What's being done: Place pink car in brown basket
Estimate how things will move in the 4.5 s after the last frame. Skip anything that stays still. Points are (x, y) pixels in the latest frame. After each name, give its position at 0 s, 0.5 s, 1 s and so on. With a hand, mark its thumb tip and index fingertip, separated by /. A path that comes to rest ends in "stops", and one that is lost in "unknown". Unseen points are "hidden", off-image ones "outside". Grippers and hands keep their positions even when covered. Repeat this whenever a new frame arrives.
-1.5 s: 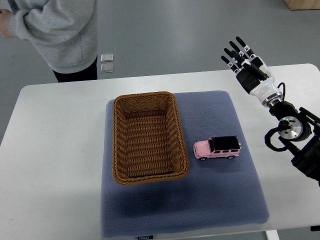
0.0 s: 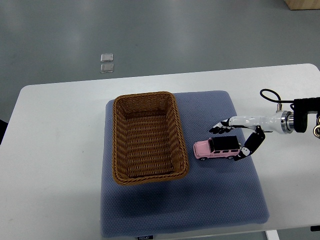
pink toy car: (218, 148) (218, 144) (219, 140) (226, 118) (199, 104) (179, 113) (158, 122) (145, 128) stops
brown wicker basket: (149, 137) (149, 137) (149, 137) (149, 137) (149, 137) (148, 139) (147, 140) (145, 141) stops
black and white robot hand: (236, 158)/(210, 131) (234, 153)/(215, 129) (233, 148)/(220, 126) (243, 126)/(228, 104) (217, 111)/(204, 89) (198, 118)/(181, 95) (178, 125)/(158, 102) (172, 107)/(155, 79) (200, 62)/(193, 29) (235, 49)/(229, 22)

